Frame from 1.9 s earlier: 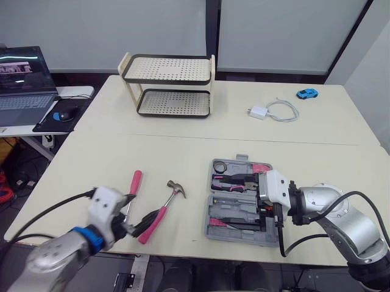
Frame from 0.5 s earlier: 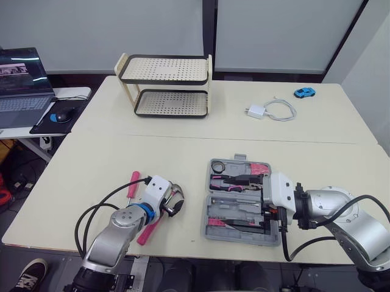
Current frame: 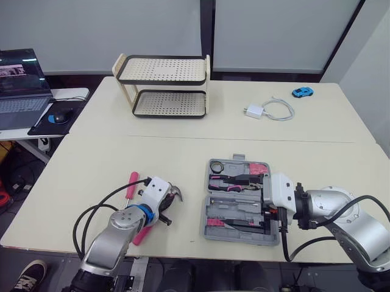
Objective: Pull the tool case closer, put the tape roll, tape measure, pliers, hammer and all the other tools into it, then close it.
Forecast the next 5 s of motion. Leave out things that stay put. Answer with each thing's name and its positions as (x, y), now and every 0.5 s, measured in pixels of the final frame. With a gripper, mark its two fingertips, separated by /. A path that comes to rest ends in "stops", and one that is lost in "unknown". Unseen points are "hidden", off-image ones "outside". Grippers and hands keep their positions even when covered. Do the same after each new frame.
pink-handled claw hammer: (156, 214) (142, 207) (189, 203) (219, 208) (237, 212) (242, 214) stops
left gripper: (163, 200)/(169, 203) (160, 189)/(166, 192) (215, 196)/(216, 201) (240, 206)/(241, 211) (256, 211)/(256, 216) (259, 212)/(259, 217) (259, 212)/(259, 217) (259, 205)/(260, 222) (255, 189)/(259, 209) (250, 198)/(253, 219) (246, 206)/(247, 209)
right gripper: (223, 181)/(219, 220) (230, 177)/(225, 216) (262, 181)/(254, 215) (275, 192)/(265, 227) (287, 200)/(275, 234) (296, 204)/(283, 237) (303, 206)/(289, 239) (304, 203)/(289, 235) (301, 201)/(286, 233) (298, 201)/(283, 231) (295, 201)/(281, 232)

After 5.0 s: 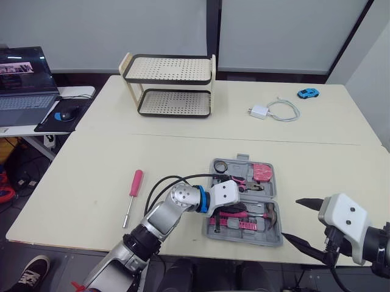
left gripper: (246, 206)/(247, 209) (248, 211)/(249, 214) (216, 186)/(221, 198) (161, 170)/(173, 187) (73, 181)/(97, 193) (73, 182)/(96, 194) (75, 184)/(98, 196) (74, 189)/(98, 200) (70, 190)/(95, 201) (67, 186)/(92, 197) (64, 177)/(91, 186)
right gripper: (295, 201)/(281, 232) (296, 201)/(282, 232) (302, 192)/(287, 221) (310, 183)/(295, 209) (322, 178)/(306, 200) (306, 175)/(291, 199) (263, 163)/(252, 193) (232, 166)/(227, 203) (230, 168)/(225, 205) (246, 165)/(238, 198) (281, 159)/(266, 183)

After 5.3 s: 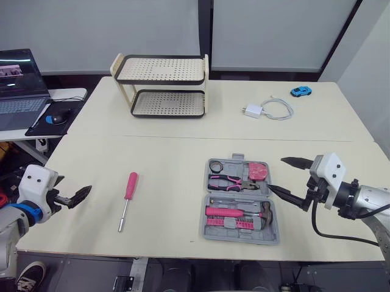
pink-handled screwdriver: (127, 200) (129, 198) (127, 200) (123, 200) (123, 200) (123, 200) (122, 198) (121, 193) (119, 188) (125, 180) (130, 174)
left gripper: (65, 176)/(92, 186) (62, 164)/(79, 187) (97, 159)/(89, 187) (127, 168)/(106, 188) (139, 179)/(113, 194) (143, 187)/(113, 194) (138, 189)/(112, 192) (131, 187)/(113, 191) (123, 185)/(114, 190) (125, 177)/(122, 183) (130, 171)/(129, 177)
right gripper: (280, 159)/(266, 184) (239, 170)/(235, 206) (233, 174)/(228, 211) (233, 174)/(227, 211) (232, 176)/(225, 214) (234, 176)/(227, 213) (235, 176)/(227, 213) (235, 176)/(227, 212) (235, 176)/(227, 212) (234, 175)/(225, 210) (233, 174)/(224, 209)

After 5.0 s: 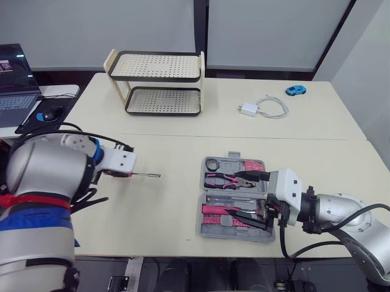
pink-handled screwdriver: (130, 174) (141, 164) (149, 170) (157, 190) (164, 202) (166, 204) (167, 205) stops
left gripper: (130, 171)/(129, 177) (142, 161)/(143, 167) (146, 168)/(151, 173) (155, 187)/(160, 193) (163, 197)/(168, 203) (156, 194)/(167, 205) (146, 187)/(162, 207) (111, 207)/(127, 229) (97, 208)/(113, 232) (132, 193)/(147, 216) (156, 192)/(171, 213)
right gripper: (233, 174)/(224, 209) (231, 173)/(222, 208) (230, 173)/(221, 208) (230, 174)/(221, 209) (230, 179)/(222, 213) (229, 180)/(222, 215) (229, 180)/(222, 216) (227, 180)/(222, 217) (224, 180)/(220, 217) (226, 183)/(222, 220) (227, 183)/(223, 220)

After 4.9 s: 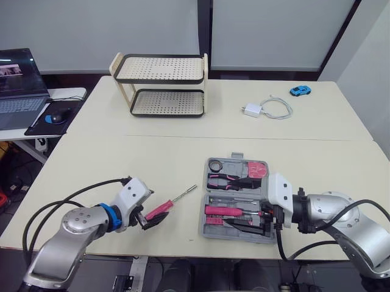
pink-handled screwdriver: (169, 204) (169, 204) (169, 204) (166, 203) (192, 208) (222, 216) (237, 230) (243, 231) (241, 231) stops
left gripper: (154, 192)/(169, 212) (161, 195)/(178, 214) (164, 197)/(176, 209) (164, 199)/(171, 207) (187, 203)/(191, 213) (214, 210)/(216, 223) (231, 224)/(232, 235) (236, 226)/(236, 236) (235, 226)/(236, 236) (236, 219)/(240, 242) (237, 225)/(238, 234)
right gripper: (227, 183)/(222, 220) (229, 185)/(223, 221) (228, 183)/(223, 220) (228, 183)/(223, 220) (239, 189)/(234, 226) (252, 197)/(248, 235) (262, 208)/(257, 247) (261, 210)/(255, 250) (261, 209)/(255, 248) stops

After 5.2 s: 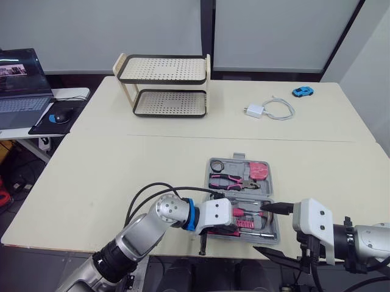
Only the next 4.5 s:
pink-handled claw hammer: (239, 213) (239, 213) (239, 213) (239, 213) (239, 213) (239, 213) (239, 213) (238, 213) (232, 218) (230, 222)
pink-handled screwdriver: (238, 232) (238, 232) (238, 232) (238, 232) (238, 232) (238, 232) (237, 232) (236, 232) (231, 239) (230, 244)
grey plastic tool case: (240, 201) (240, 201) (240, 201) (240, 201) (239, 201) (240, 201) (239, 201) (238, 201) (232, 206) (229, 210)
left gripper: (238, 227)/(238, 231) (237, 229)/(237, 233) (236, 231)/(236, 235) (209, 202)/(209, 205) (198, 192)/(199, 195) (205, 191)/(205, 194) (208, 190)/(209, 193) (210, 190)/(210, 192) (203, 196)/(203, 199) (200, 201)/(200, 204)
right gripper: (260, 207)/(252, 246) (260, 208)/(252, 246) (260, 208)/(252, 246) (276, 202)/(271, 226) (286, 198)/(284, 204) (278, 199)/(277, 202) (272, 198)/(272, 201) (268, 197)/(268, 200) (263, 200)/(262, 203) (261, 203)/(260, 206)

